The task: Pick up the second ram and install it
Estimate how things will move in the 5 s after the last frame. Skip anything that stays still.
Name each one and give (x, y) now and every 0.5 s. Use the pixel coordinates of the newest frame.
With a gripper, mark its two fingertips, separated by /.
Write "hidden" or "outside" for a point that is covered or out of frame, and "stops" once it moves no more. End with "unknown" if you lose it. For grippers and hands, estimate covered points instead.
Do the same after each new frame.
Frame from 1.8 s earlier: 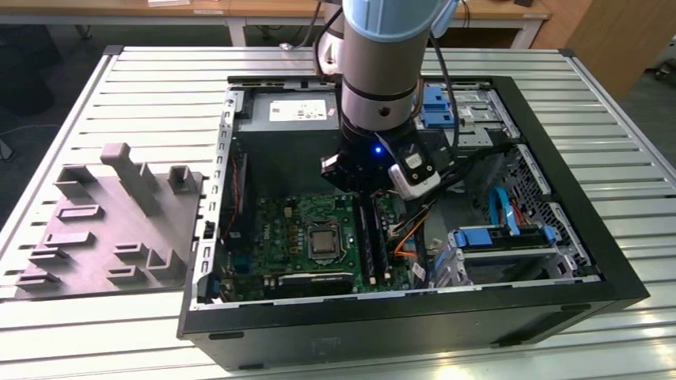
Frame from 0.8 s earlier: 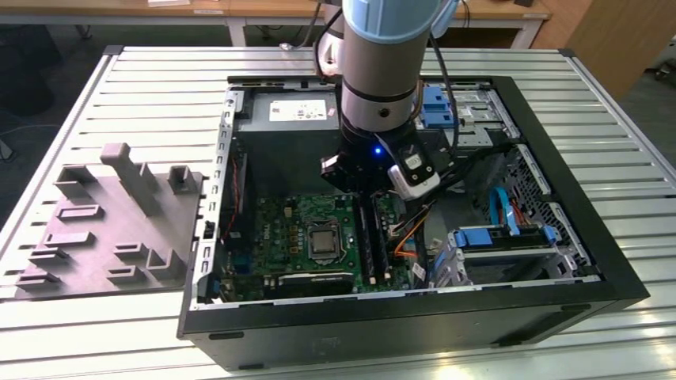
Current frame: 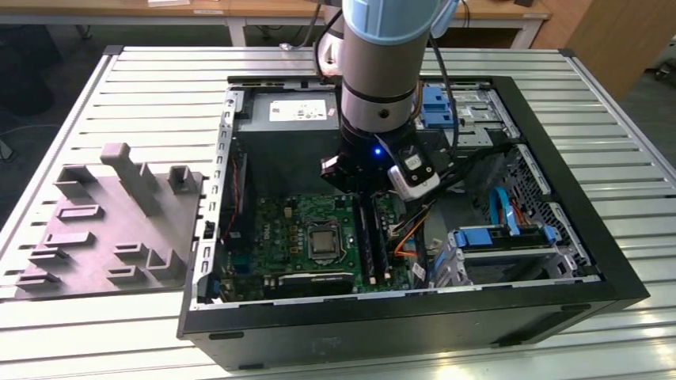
gripper: (367, 208)/(367, 208) (367, 208)/(367, 208) (367, 209)/(367, 209) (367, 208)/(367, 208) (368, 203)/(368, 203) (368, 199)/(368, 199) (369, 202)/(369, 202) (371, 211)/(370, 211) (372, 221)/(372, 221) (374, 229)/(374, 229) (375, 235)/(375, 235)

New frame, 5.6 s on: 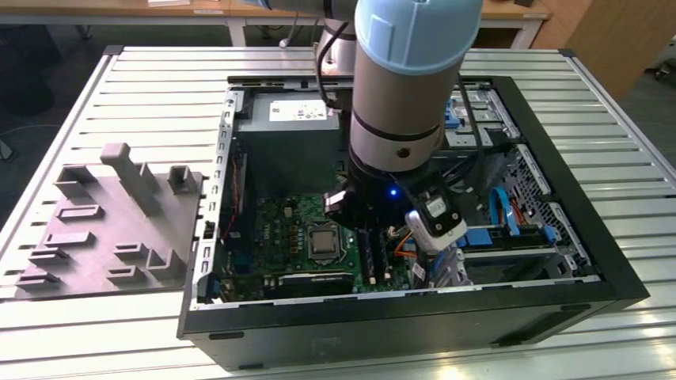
gripper: (376, 242)/(376, 242) (377, 248)/(377, 248) (377, 251)/(377, 251) (377, 253)/(377, 253) stops

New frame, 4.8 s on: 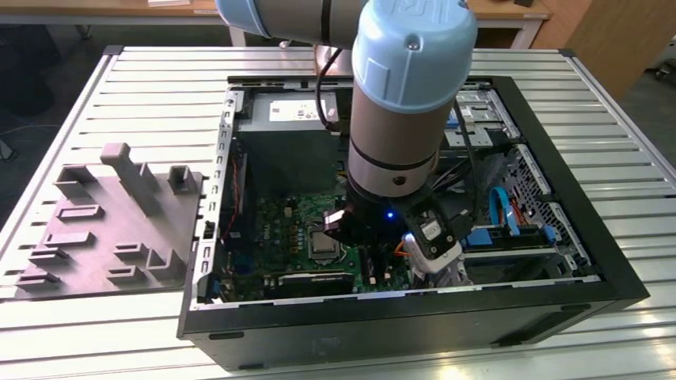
gripper: (375, 258)/(375, 258) (375, 258)/(375, 258) (375, 258)/(374, 258) (374, 259)/(374, 259) (375, 257)/(375, 257) (376, 251)/(376, 251) (377, 248)/(377, 248) (376, 244)/(376, 244) (374, 238)/(374, 238) (373, 232)/(373, 232) (373, 228)/(372, 228)

